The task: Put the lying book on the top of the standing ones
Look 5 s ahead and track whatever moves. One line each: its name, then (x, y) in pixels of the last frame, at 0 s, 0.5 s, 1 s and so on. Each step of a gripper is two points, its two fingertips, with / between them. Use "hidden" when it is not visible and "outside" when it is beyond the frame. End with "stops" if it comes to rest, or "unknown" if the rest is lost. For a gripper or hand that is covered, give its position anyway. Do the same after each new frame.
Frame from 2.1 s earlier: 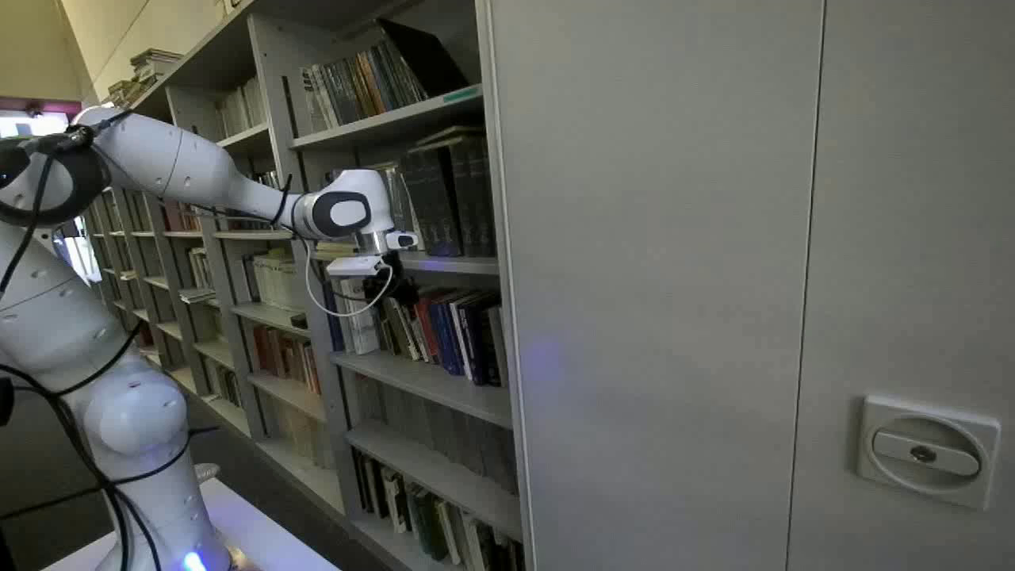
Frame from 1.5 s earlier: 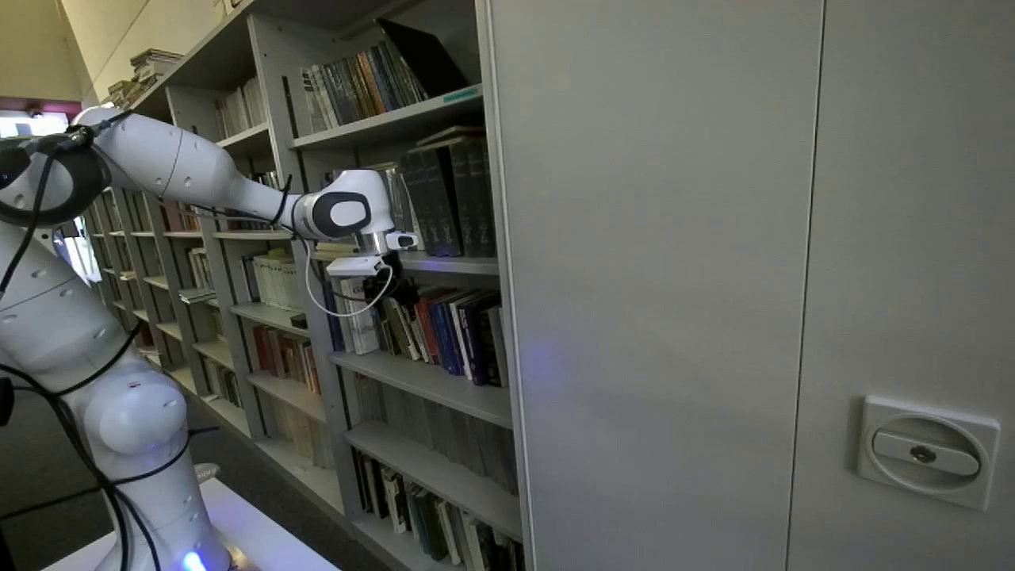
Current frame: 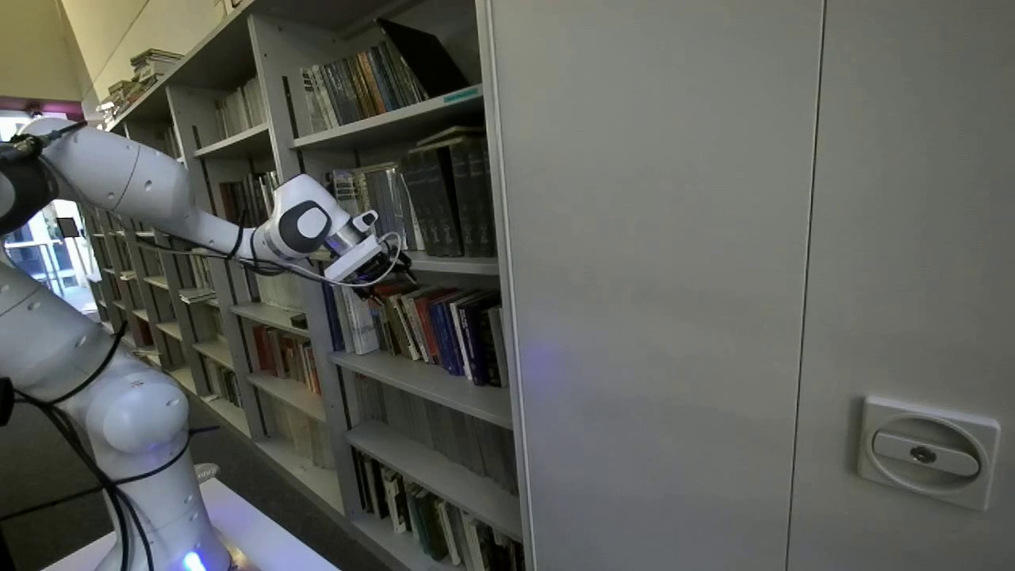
gripper: (415, 282)/(388, 303) (413, 281)/(386, 302) (410, 275)/(384, 297) (391, 261)/(372, 289) (360, 242)/(350, 273) (354, 240)/(346, 271) (343, 245)/(336, 276) (324, 233)/(323, 264) (326, 229)/(328, 259) (315, 225)/(319, 254) (314, 225)/(318, 254)

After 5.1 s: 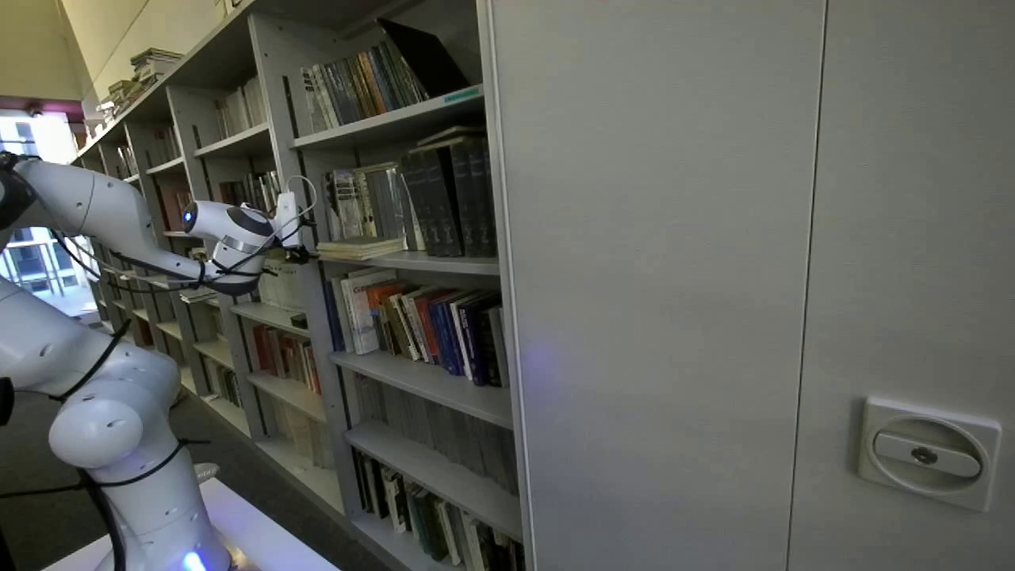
gripper: (314, 225)/(318, 254) (313, 227)/(317, 255) (325, 223)/(328, 252) (334, 217)/(335, 246) (341, 217)/(340, 246) (347, 220)/(345, 249) stops

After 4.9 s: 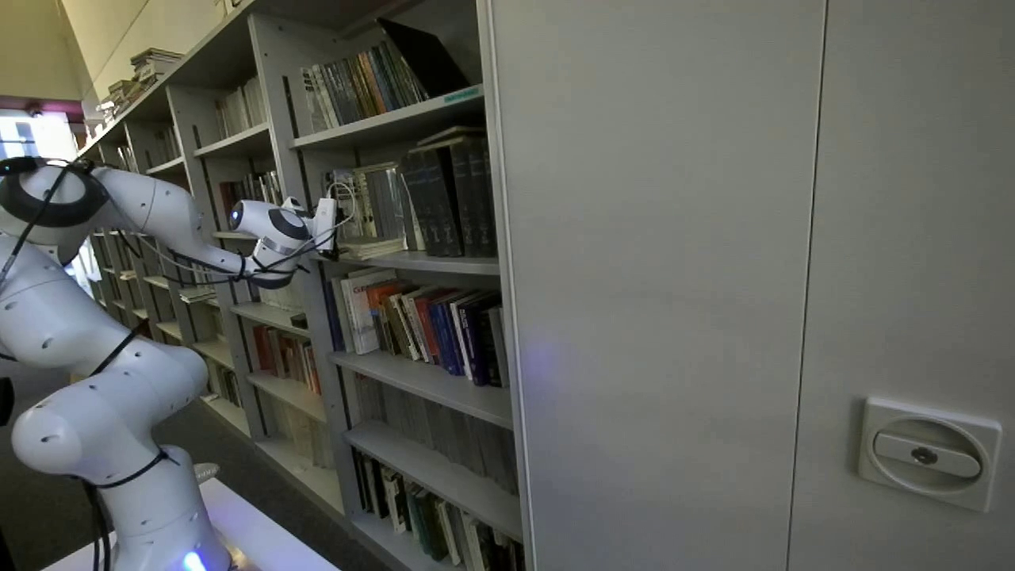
gripper: (352, 221)/(350, 248) (356, 225)/(355, 242) (354, 217)/(352, 244) (349, 213)/(349, 241) (345, 215)/(345, 242) (346, 232)/(345, 258) (351, 237)/(346, 261) (349, 244)/(347, 253) (347, 243)/(345, 251) (347, 235)/(341, 257) (350, 234)/(343, 260)

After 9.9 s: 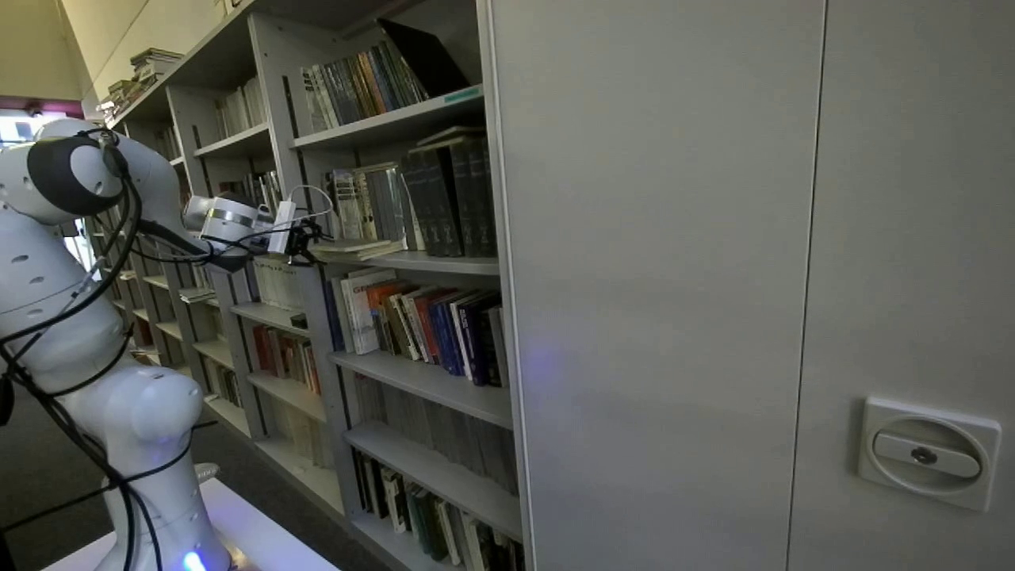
thin book with cream pages: (349, 246) (349, 246) (349, 246) (351, 246) (352, 246) (354, 245) (357, 240) (356, 231) (352, 220) (347, 205) (335, 178)
gripper: (333, 240)/(329, 260) (322, 229)/(320, 257) (316, 220)/(317, 249) (332, 226)/(330, 255) (338, 234)/(335, 262) (343, 226)/(342, 255) (342, 218)/(343, 240) (344, 226)/(345, 232) (345, 227)/(345, 231) (331, 198)/(331, 203) (319, 173)/(320, 177)

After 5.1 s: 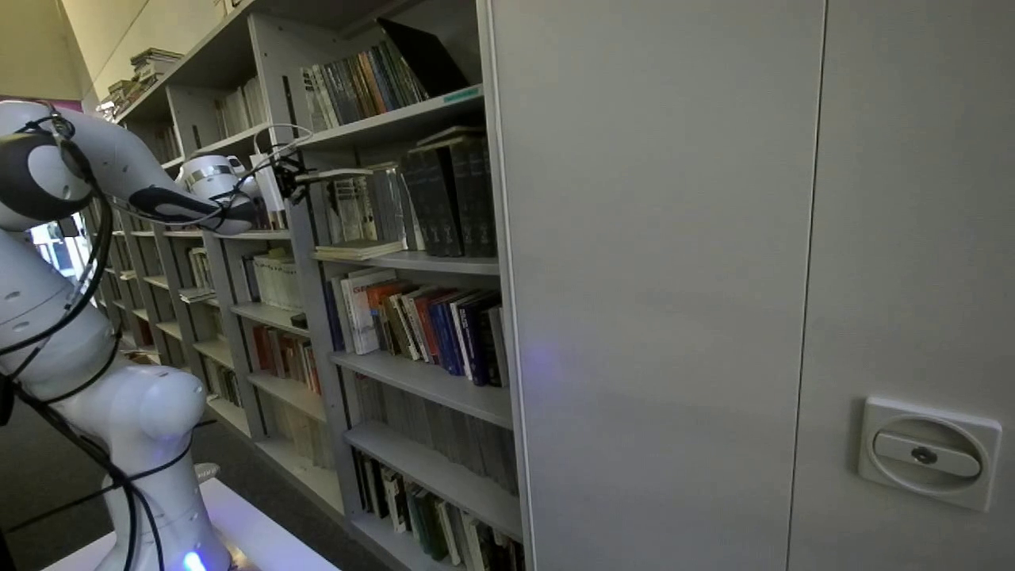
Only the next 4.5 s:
thin book with cream pages: (333, 174) (332, 160) (333, 157) (354, 162) (368, 159) stops
gripper: (319, 171)/(321, 175) (316, 158)/(319, 163) (314, 156)/(316, 161) (340, 164)/(342, 168) (354, 158)/(355, 162) (361, 150)/(365, 157) (341, 159)/(351, 181) (328, 181)/(334, 198) (316, 186)/(323, 207) (318, 188)/(320, 194)

